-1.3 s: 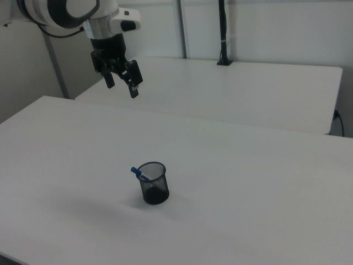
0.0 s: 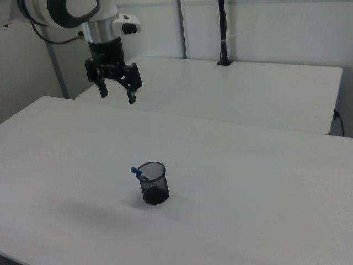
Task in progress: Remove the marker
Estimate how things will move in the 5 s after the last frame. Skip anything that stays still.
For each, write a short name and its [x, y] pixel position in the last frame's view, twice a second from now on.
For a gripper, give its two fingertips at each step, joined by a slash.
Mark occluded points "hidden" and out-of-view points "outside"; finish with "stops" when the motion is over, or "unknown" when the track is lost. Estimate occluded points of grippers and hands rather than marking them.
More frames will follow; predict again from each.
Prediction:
blue and white marker: [148, 181] [148, 181] [148, 181] [148, 181] [148, 181] [148, 181] [148, 181] [148, 181] [149, 180] [151, 173] [139, 168]
gripper: [132, 102]/[106, 97] [135, 121]/[104, 122] [130, 140]/[106, 137] [138, 148]/[115, 147] [133, 158]/[128, 157] [140, 165]/[131, 160] [144, 170]/[133, 163] [143, 177]/[134, 171] [140, 176]/[137, 174] [141, 175]/[138, 173] [141, 156]/[138, 154]

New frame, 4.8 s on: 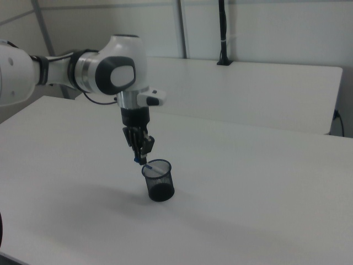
blue and white marker: [152, 168] [111, 169] [70, 169] [41, 172] [48, 186] [54, 197] [57, 200] [61, 203] [64, 205] stops
gripper: [143, 164]/[140, 162] [126, 145]/[123, 143] [65, 137]/[61, 135] [34, 167]/[29, 165] [46, 181]/[42, 179] [61, 183]/[57, 181] [77, 186]/[66, 178] [80, 168]/[65, 158] [77, 125]/[62, 117] [85, 97]/[69, 87] [112, 97]/[91, 90]

